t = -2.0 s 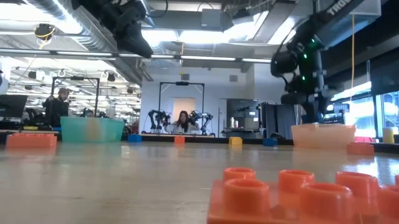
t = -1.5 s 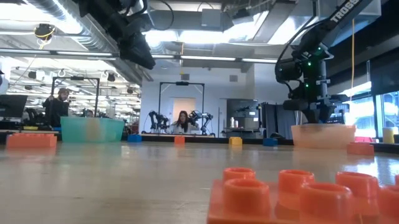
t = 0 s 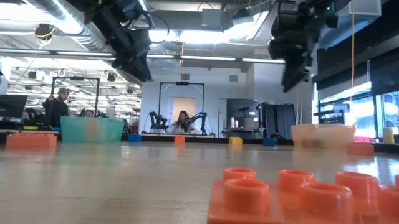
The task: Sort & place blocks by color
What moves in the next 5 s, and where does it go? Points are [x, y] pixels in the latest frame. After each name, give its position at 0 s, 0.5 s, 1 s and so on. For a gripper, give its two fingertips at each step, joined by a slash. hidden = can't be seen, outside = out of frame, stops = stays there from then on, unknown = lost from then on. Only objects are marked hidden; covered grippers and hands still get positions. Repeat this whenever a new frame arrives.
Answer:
robot's right gripper: [285, 86]/[287, 93] [361, 104]/[353, 110] [351, 121]/[343, 123] [336, 121]/[331, 123] [350, 126]/[344, 128] [363, 139]/[360, 139] [350, 143]/[349, 144] [334, 137]/[337, 142] [343, 133]/[357, 135] [344, 132]/[360, 135] [344, 133]/[362, 135]

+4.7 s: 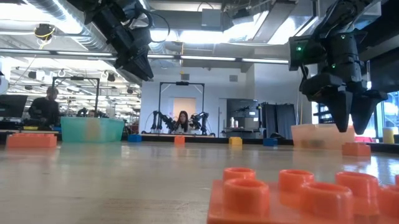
red-orange block: [356, 149] [356, 149] [356, 149] [351, 149] [254, 102] [218, 65] [211, 57] [204, 50] [198, 43] [197, 42] [199, 48]
robot's left gripper: [148, 79]/[153, 77] [148, 79]/[153, 77] [148, 79]/[153, 77] [148, 79]/[152, 77] [152, 78]/[154, 76] [172, 59]/[173, 58] [183, 43]/[180, 46] [192, 23]/[189, 28] [191, 26]/[188, 33] [187, 31]/[185, 38] [186, 26]/[185, 33]
robot's right gripper: [343, 132]/[360, 135] [348, 140]/[365, 141] [350, 159]/[364, 158] [334, 153]/[342, 153] [243, 101]/[250, 105] [210, 61]/[215, 66] [209, 46]/[208, 53] [200, 47]/[199, 54] [193, 35]/[192, 43] [192, 38]/[193, 46] [193, 41]/[196, 49]

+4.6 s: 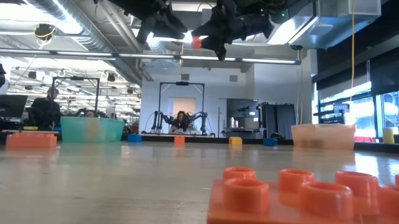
red-orange block: [196, 42] [200, 49] [202, 54] [211, 65] [226, 77] [243, 84] [247, 85] stops
robot's left gripper: [187, 31]/[186, 37] [185, 26]/[184, 33] [184, 26]/[183, 34] [186, 27]/[185, 34] [183, 42]/[179, 46] [183, 41]/[179, 45] [183, 42]/[179, 46] [185, 35]/[181, 37] stops
robot's right gripper: [192, 35]/[192, 43] [195, 44]/[198, 52] [194, 41]/[196, 49] [206, 62]/[205, 67] [228, 79]/[226, 84] [243, 83]/[242, 89] [243, 83]/[242, 89] [243, 83]/[242, 89] [243, 83]/[242, 89] [244, 81]/[242, 88] [249, 83]/[246, 89]

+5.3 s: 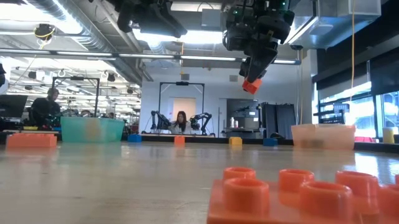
red-orange block: [252, 85] [252, 85] [252, 85] [252, 85] [252, 85] [252, 85] [254, 83] [249, 66] [242, 55] [237, 53] [233, 52]
robot's left gripper: [186, 33]/[181, 36] [186, 34]/[181, 37] [184, 37]/[181, 40] [185, 37]/[179, 44] [185, 36]/[179, 44] [186, 35]/[179, 43] [188, 32]/[183, 38] [202, 31]/[198, 36] [233, 30]/[226, 47] [240, 31]/[235, 50] [239, 35]/[233, 53]
robot's right gripper: [250, 83]/[246, 89] [250, 83]/[246, 89] [250, 83]/[246, 89] [249, 83]/[246, 89] [249, 83]/[246, 89] [250, 83]/[246, 89] [250, 83]/[246, 89] [248, 62]/[244, 70] [242, 49]/[237, 58] [238, 49]/[233, 57] [228, 46]/[223, 55]

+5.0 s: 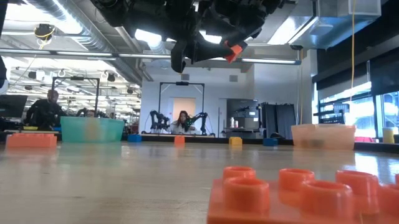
red-orange block: [233, 52] [232, 53] [231, 54] [225, 55] [201, 49] [162, 21] hidden hidden hidden hidden hidden
robot's left gripper: [239, 35]/[233, 53] [237, 41]/[233, 54] [234, 50]/[232, 55] [229, 54]/[228, 59] [207, 48]/[207, 51] [147, 15]/[145, 9] outside outside outside outside outside
robot's right gripper: [228, 46]/[223, 55] [227, 45]/[221, 54] [227, 47]/[222, 55] [246, 44]/[239, 61] [260, 39]/[254, 51] [264, 32]/[258, 42] [260, 31]/[254, 41] [262, 26]/[254, 38] [274, 8]/[260, 26] stops

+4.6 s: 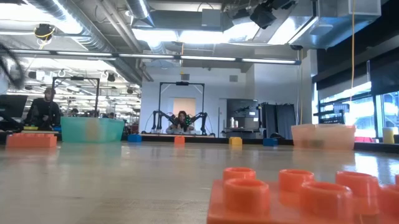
robot's left gripper: outside outside [2, 60]/[9, 59] [45, 71]/[51, 70] [52, 72]/[59, 71] [58, 73]/[61, 71] [65, 79]/[71, 76] [50, 115]/[52, 114] [38, 137]/[36, 139] [44, 146]/[42, 150] [42, 147]/[41, 150]
robot's right gripper: [274, 8]/[260, 26] [274, 8]/[260, 26] [271, 9]/[258, 26] [269, 8]/[257, 27] [269, 8]/[257, 27] [269, 8]/[257, 27] [269, 8]/[257, 27] [269, 8]/[257, 26] [266, 8]/[255, 26] [258, 7]/[247, 24] [257, 7]/[246, 23]

